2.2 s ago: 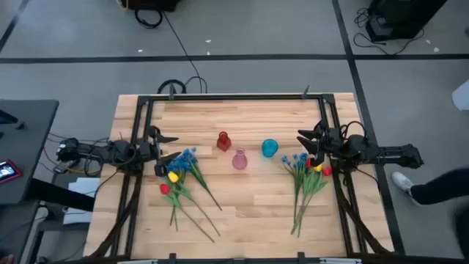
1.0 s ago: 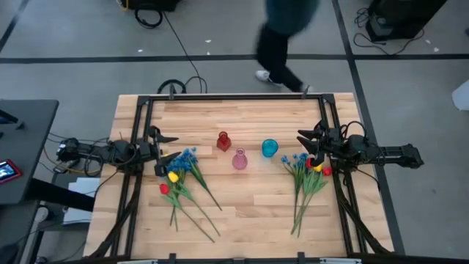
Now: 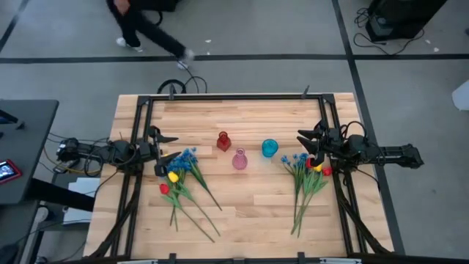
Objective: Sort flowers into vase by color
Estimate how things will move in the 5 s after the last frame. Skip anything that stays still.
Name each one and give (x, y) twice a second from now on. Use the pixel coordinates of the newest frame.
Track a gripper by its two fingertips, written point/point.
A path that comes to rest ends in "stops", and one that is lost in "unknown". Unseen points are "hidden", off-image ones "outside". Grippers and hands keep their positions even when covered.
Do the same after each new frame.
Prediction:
robot's left gripper: (178, 139)/(181, 152) (176, 137)/(179, 150) (175, 134)/(178, 146) (173, 130)/(175, 141) (175, 127)/(179, 138) (173, 125)/(177, 136) (172, 124)/(177, 135) (173, 125)/(178, 137) (174, 126)/(179, 138) stops
robot's right gripper: (297, 137)/(298, 131) (298, 135)/(299, 130) (302, 133)/(302, 128) (292, 145)/(292, 141) (272, 167)/(272, 161) (279, 190)/(282, 186) (295, 198)/(301, 195) (308, 213)/(314, 211) (308, 203)/(313, 203) (303, 197)/(308, 198) (307, 199)/(308, 199)

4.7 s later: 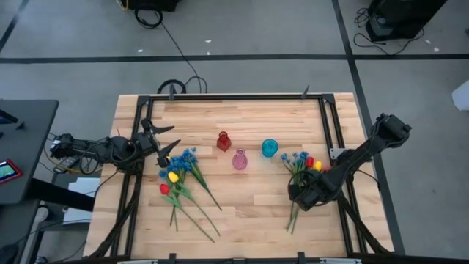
red tulip: (311, 192) (309, 181) (307, 170) (295, 144) (288, 112) (276, 107) (267, 115) (263, 122) (265, 123) stops
red tulip: (303, 188) (299, 188) (295, 188) stops
yellow tulip: (307, 189) (303, 188) (299, 187) stops
blue flower sprig: (295, 175) (290, 176) (284, 176) stops
robot's left gripper: (175, 127)/(181, 140) (175, 128)/(181, 140) (174, 126)/(179, 138) (167, 118)/(173, 130) (163, 115)/(169, 125) stops
robot's right gripper: (305, 197)/(309, 197) (309, 198)/(309, 198) (311, 185)/(311, 185) (294, 156)/(294, 156) (284, 123)/(284, 123) (273, 120)/(273, 120) (267, 129)/(267, 129) (266, 134)/(266, 133) (266, 138)/(269, 133) (280, 146)/(284, 139) (285, 178)/(289, 175)

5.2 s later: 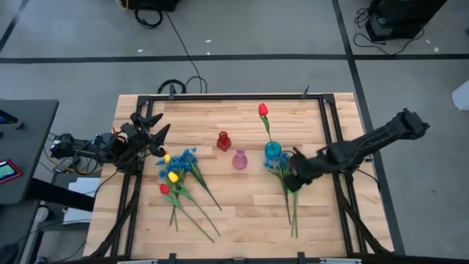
red tulip: (294, 188) (294, 188) (294, 188) (292, 188) (294, 184) (300, 171) (299, 145) (299, 123) (301, 116) (288, 114) (275, 116)
robot's right gripper: (288, 188)/(293, 186) (292, 205)/(297, 203) (292, 206)/(296, 204) (296, 202)/(297, 202) (301, 195)/(302, 194) (305, 185)/(306, 185) (301, 173)/(301, 173) (295, 140)/(296, 139) (295, 128)/(295, 128) (281, 127)/(281, 127) (274, 126)/(274, 126)

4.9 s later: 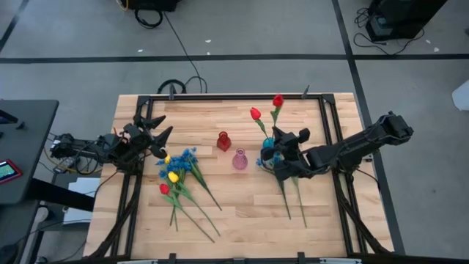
red tulip: (276, 115) (275, 118) (275, 121) (270, 122) (270, 119) stops
robot's left gripper: (166, 117)/(173, 127) (167, 118)/(174, 128) (167, 118)/(174, 128) (167, 118)/(174, 128) (169, 119)/(175, 129) (173, 124)/(177, 135) (175, 127)/(179, 138) (178, 134)/(180, 147) (179, 135)/(181, 147) (191, 159)/(193, 169) (197, 192)/(203, 195)
robot's right gripper: (274, 127)/(274, 126) (273, 130)/(274, 130) (273, 136)/(274, 136) (270, 139)/(272, 138) (269, 139)/(276, 133) (273, 139)/(279, 132) (278, 145)/(283, 137) (284, 166)/(287, 160) (289, 189)/(293, 184) (288, 182)/(292, 176) (285, 170)/(289, 164)

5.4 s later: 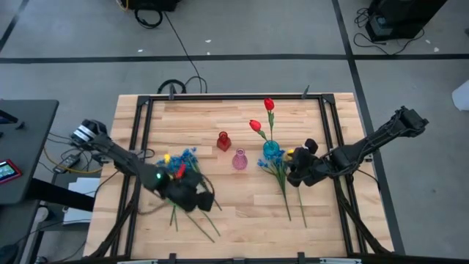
yellow tulip: (189, 197) (189, 197) (189, 197) (189, 198) (189, 194) (191, 169) (196, 142) (206, 114) (222, 100) (219, 109) (219, 107)
robot's left gripper: (202, 201)/(212, 204) (193, 213)/(205, 211) (197, 207)/(206, 205) (192, 202)/(198, 200) (191, 200)/(192, 200) (192, 183)/(194, 184) (202, 140)/(203, 141) (206, 109)/(207, 110) (224, 96)/(225, 97) (226, 108)/(227, 109) (224, 106)/(225, 107)
robot's right gripper: (284, 161)/(288, 155) (284, 157)/(287, 150) (284, 162)/(286, 154) (285, 170)/(286, 162) (286, 174)/(287, 165) (286, 170)/(287, 162) (287, 162)/(289, 154) (289, 150)/(292, 141) (289, 139)/(292, 131) (289, 137)/(293, 129) (289, 134)/(294, 127)

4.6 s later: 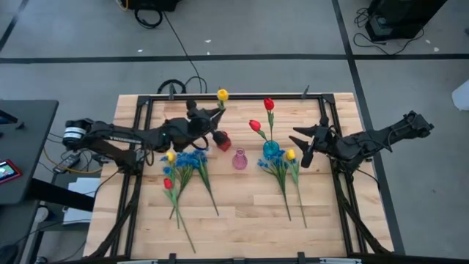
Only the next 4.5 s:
robot's left gripper: (224, 107)/(225, 108) (223, 107)/(224, 108) (221, 112)/(221, 113) (225, 117)/(226, 118) (225, 119)/(227, 121) (223, 119)/(228, 124) (216, 126)/(222, 133) (201, 163)/(207, 166) (213, 166)/(218, 171) (218, 162)/(224, 169)
robot's right gripper: (289, 136)/(293, 128) (289, 134)/(294, 126) (289, 134)/(294, 126) (289, 135)/(293, 127) (288, 136)/(292, 128) (288, 136)/(292, 128) (288, 136)/(292, 128) (287, 139)/(291, 131) (296, 163)/(299, 157) (296, 185)/(300, 180)

